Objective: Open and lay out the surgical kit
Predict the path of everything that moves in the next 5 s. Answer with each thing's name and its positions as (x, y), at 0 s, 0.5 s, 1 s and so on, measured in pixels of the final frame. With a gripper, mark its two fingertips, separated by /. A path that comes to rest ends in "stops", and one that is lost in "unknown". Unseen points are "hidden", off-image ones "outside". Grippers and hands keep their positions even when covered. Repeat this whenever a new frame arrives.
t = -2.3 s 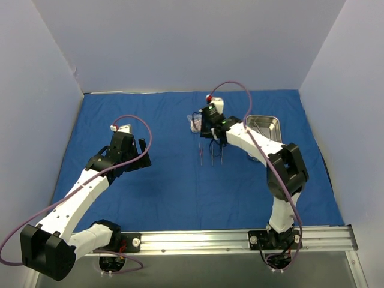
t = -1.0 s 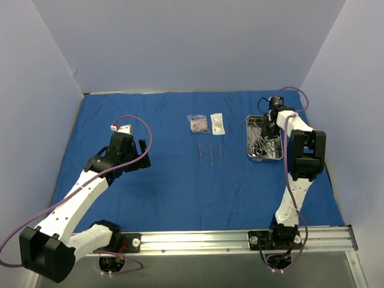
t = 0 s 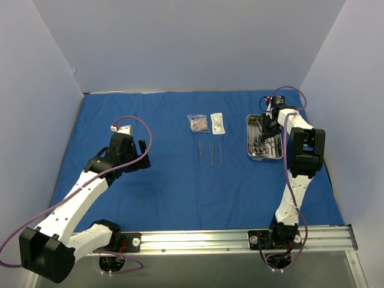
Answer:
steel ring-handled forceps: (263, 139) (264, 137) (245, 129) (206, 144) (187, 155) (184, 156) stops
robot's right gripper: (264, 138)/(264, 138) (265, 135)/(265, 135) (252, 128)/(252, 128) (200, 143)/(200, 143) (182, 158)/(182, 158) (182, 158)/(182, 158) (179, 157)/(183, 157) (180, 140)/(184, 140) (254, 128)/(256, 128) (261, 141)/(262, 141) (262, 141)/(263, 141)

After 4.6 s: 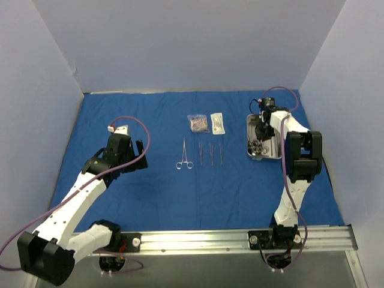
steel ring-handled forceps: (259, 139) (259, 139) (259, 139) (260, 136) (261, 131) (214, 139) (175, 152) (165, 156) stops
robot's right gripper: (260, 141)/(261, 141) (262, 141)/(263, 141) (259, 140)/(259, 140) (258, 139)/(258, 139) (261, 134)/(261, 134) (212, 131)/(212, 131) (174, 153)/(174, 153) (166, 155)/(166, 155) stops

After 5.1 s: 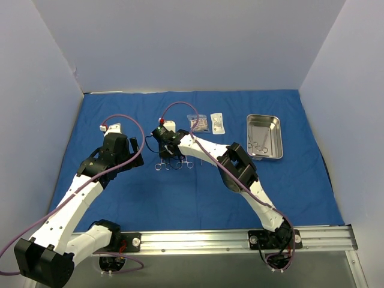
robot's right gripper: (164, 157)/(164, 157) (162, 155)/(164, 155) (179, 135)/(181, 135) (251, 130)/(253, 130) (257, 140)/(260, 141) (256, 143)/(258, 144) (258, 143)/(258, 143) (260, 145)/(260, 145) (260, 142)/(263, 143) (259, 127)/(263, 128) (257, 129)/(260, 130)

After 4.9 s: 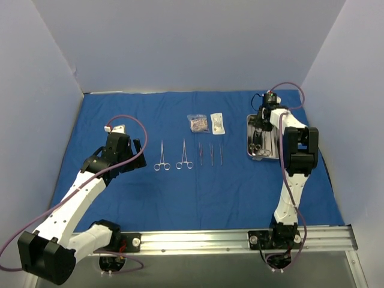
steel surgical scissors: (254, 137) (254, 137) (254, 137) (254, 137) (257, 133) (255, 130) (234, 143) (229, 162) (224, 181) (223, 188) (223, 188)
robot's right gripper: (257, 128)/(260, 130) (254, 130)/(257, 131) (255, 130)/(255, 130) (256, 130)/(256, 130) (260, 123)/(260, 123) (259, 118)/(259, 118) (232, 132)/(232, 132) (218, 171)/(218, 171) (220, 174)/(220, 174) (221, 178)/(221, 178) (218, 172)/(222, 171)

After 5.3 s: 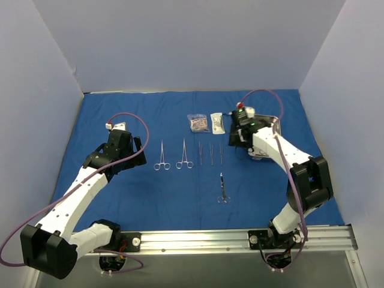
steel surgical scissors: (265, 143) (265, 143) (265, 143) (265, 143) (265, 143) (265, 143) (265, 142) (260, 139) (257, 139) stops
robot's right gripper: (234, 145)/(239, 146) (267, 134)/(272, 136) (265, 133)/(270, 134) (264, 134)/(268, 134) (264, 135)/(267, 136) (265, 136)/(266, 136) (266, 135)/(266, 135) (267, 126)/(267, 126) (263, 123)/(263, 123) (248, 129)/(252, 128) (250, 129)/(253, 129)

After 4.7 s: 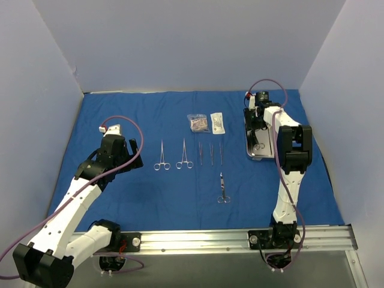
steel surgical scissors: (256, 139) (256, 139) (256, 138) (261, 139) (261, 134) (247, 135) (215, 172) (203, 185) (204, 188) stops
robot's right gripper: (248, 130)/(253, 130) (251, 128)/(252, 128) (252, 127)/(252, 127) (257, 128)/(257, 128) (259, 120)/(259, 120) (243, 120)/(243, 120) (206, 162)/(206, 162) (202, 169)/(202, 169) (203, 173)/(203, 173) (203, 175)/(204, 175) (200, 174)/(207, 174)

